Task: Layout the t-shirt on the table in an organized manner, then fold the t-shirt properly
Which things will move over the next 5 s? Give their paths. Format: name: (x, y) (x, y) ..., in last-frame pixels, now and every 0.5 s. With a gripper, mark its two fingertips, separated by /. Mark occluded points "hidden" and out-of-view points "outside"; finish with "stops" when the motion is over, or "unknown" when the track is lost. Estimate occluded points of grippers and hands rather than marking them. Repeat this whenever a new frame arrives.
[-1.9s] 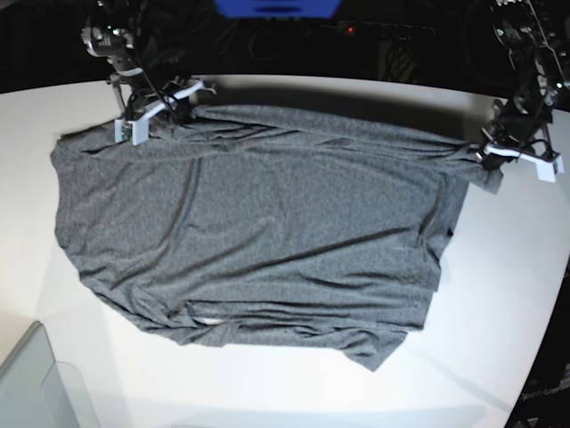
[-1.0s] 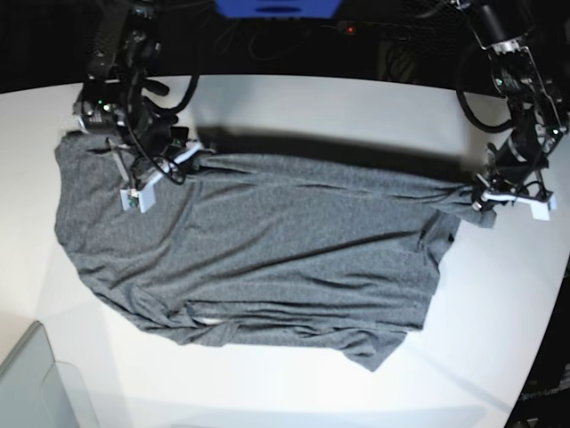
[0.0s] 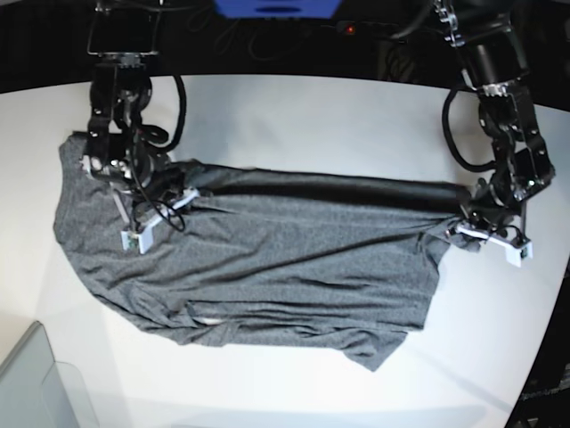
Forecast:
robot's left gripper: (468, 234)/(466, 236) (466, 243)/(464, 244) (473, 240)/(459, 248) (475, 241)/(459, 250) (475, 239)/(459, 248) (475, 237)/(459, 247) (475, 238)/(459, 247) (484, 247)/(468, 257) stops
robot's right gripper: (180, 207)/(177, 206) (179, 213)/(173, 211) (178, 226)/(155, 221) (138, 170)/(114, 173) (134, 157)/(111, 159) (107, 162)/(106, 162) (100, 193)/(98, 193) (111, 196)/(89, 201) (87, 177)/(62, 180) (101, 155)/(77, 161) (83, 159)/(71, 163)

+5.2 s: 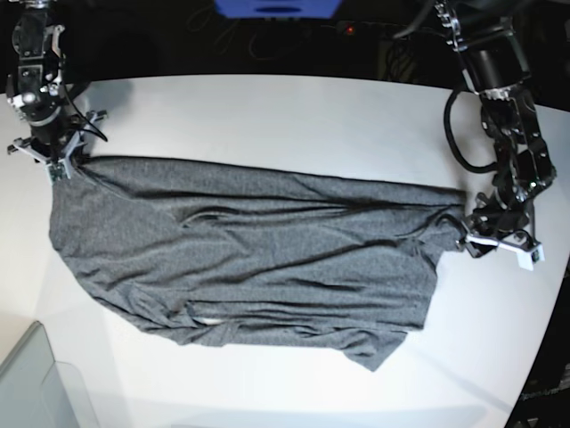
grey long-sleeved t-shirt: (248, 251) (248, 251) (248, 251) (248, 251) (248, 251) (249, 251) (250, 250) (250, 240) (253, 225) (256, 209) (260, 202)
robot's left gripper: (487, 244)/(471, 254) (491, 255)/(474, 264) (482, 219)/(447, 235) (465, 205)/(434, 224) (451, 211)/(430, 224) (431, 217)/(427, 219) (437, 214)/(433, 216) (450, 198)/(447, 200) (457, 186)/(453, 187) (465, 170)/(461, 171) (483, 152)/(478, 153)
robot's right gripper: (81, 160)/(69, 164) (65, 185)/(54, 188) (71, 179)/(48, 182) (76, 176)/(53, 179) (75, 172)/(52, 175) (86, 171)/(61, 175) (101, 161)/(77, 164) (77, 149)/(75, 149) (82, 128)/(80, 128) (80, 96)/(77, 97) (82, 91)/(80, 92)

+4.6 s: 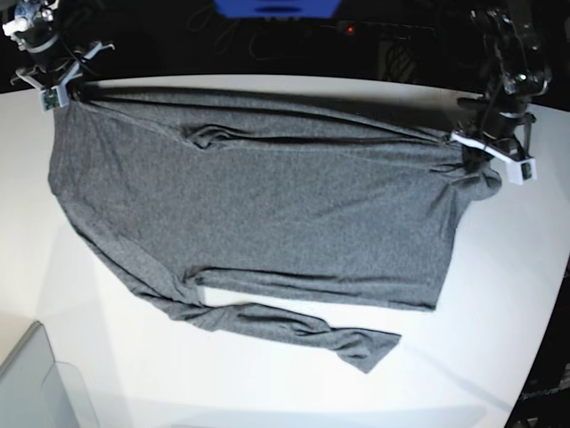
grey long-sleeved t-shirt: (256, 206) (260, 202) (264, 197) stops
robot's left gripper: (473, 166)/(468, 167) (483, 151)/(479, 152) (481, 143)/(469, 147) (487, 148)/(464, 155) (491, 174)/(468, 182) (500, 246)/(470, 262) (484, 290)/(442, 311) (470, 287)/(425, 300) (457, 287)/(411, 299) (457, 282)/(412, 294) (421, 288)/(405, 289)
robot's right gripper: (81, 95)/(79, 95) (82, 91)/(80, 92) (88, 90)/(76, 93) (82, 89)/(70, 92) (62, 115)/(36, 119) (62, 169)/(35, 172) (102, 252)/(70, 258) (124, 257)/(94, 261) (138, 258)/(117, 260) (131, 254)/(124, 254) (131, 252)/(124, 253)

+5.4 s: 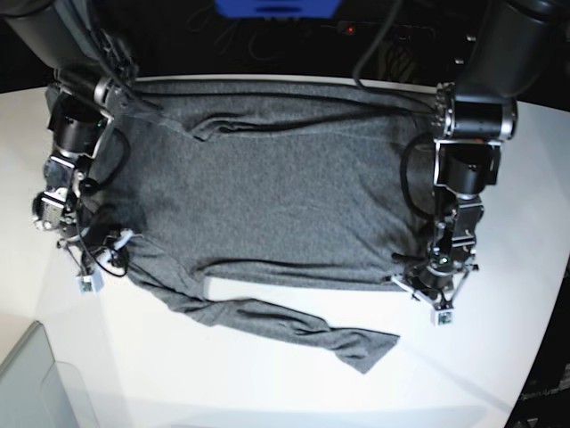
grey long-sleeved t-shirt: (262, 196) (261, 187) (261, 176) (261, 171) (260, 167) stops
robot's left gripper: (416, 289)/(414, 289) (433, 298)/(430, 299) (458, 267)/(456, 267) (458, 219)/(456, 220) (453, 184)/(450, 185) (453, 184)/(449, 184) (468, 182)/(437, 186) (496, 207)/(463, 215) (422, 280)/(387, 280) (327, 316)/(295, 318) (322, 304)/(291, 306)
robot's right gripper: (126, 252)/(124, 252) (111, 258)/(108, 258) (98, 233)/(96, 234) (100, 171)/(98, 172) (112, 148)/(110, 149) (114, 145)/(96, 150) (109, 187)/(82, 194) (171, 222)/(137, 237) (168, 221)/(140, 234) (169, 187)/(142, 200) (190, 230)/(164, 244)

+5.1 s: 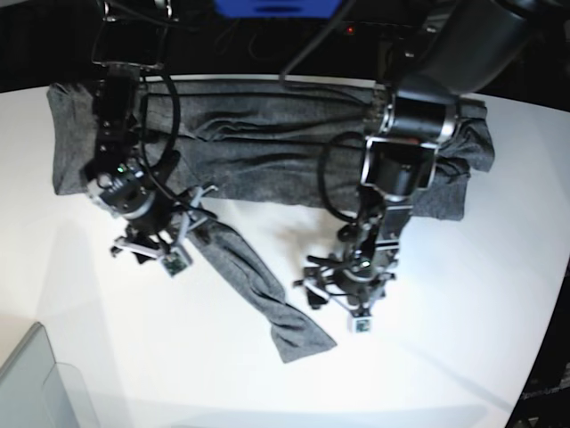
robot's left gripper: (339, 299)/(308, 301) (440, 263)/(411, 269) (439, 248)/(411, 255) (439, 248)/(411, 255) (438, 245)/(410, 252) (437, 243)/(409, 249) (437, 246)/(409, 252) (438, 245)/(410, 252) (437, 245)/(409, 251) (437, 245)/(409, 252) (447, 262)/(417, 269)
robot's right gripper: (204, 239)/(178, 254) (251, 236)/(229, 252) (255, 234)/(236, 247) (246, 236)/(236, 243) (236, 277)/(235, 278) (202, 304)/(200, 304) (168, 312)/(154, 313) (216, 298)/(194, 305) (221, 282)/(199, 291) (221, 268)/(203, 275) (206, 258)/(205, 259)

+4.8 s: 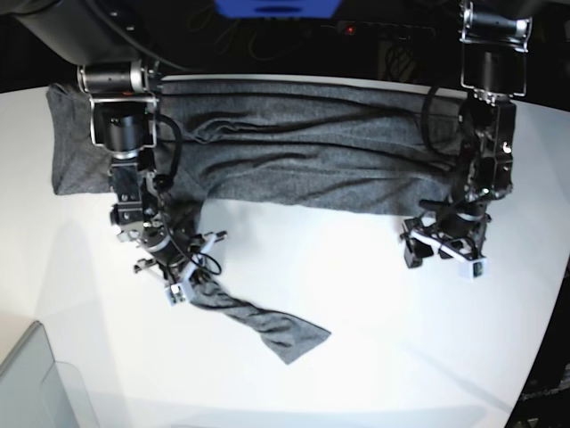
grey long-sleeved t-shirt: (257, 167) (257, 162) (264, 152) (264, 150) stops
robot's left gripper: (436, 256)/(408, 262) (487, 251)/(459, 262) (531, 229)/(504, 243) (536, 230)/(509, 244) (500, 242)/(471, 251) (380, 268)/(349, 272) (310, 260)/(279, 259) (300, 251)/(299, 251) (434, 259)/(432, 259) (491, 211)/(490, 212) (491, 188)/(469, 200)
robot's right gripper: (210, 269)/(204, 271) (221, 279)/(219, 279) (310, 202)/(308, 203) (316, 160)/(315, 162) (336, 127)/(322, 143) (296, 145)/(274, 164) (279, 146)/(257, 165) (272, 147)/(251, 167) (272, 149)/(251, 168) (277, 157)/(256, 176) (276, 159)/(254, 179)

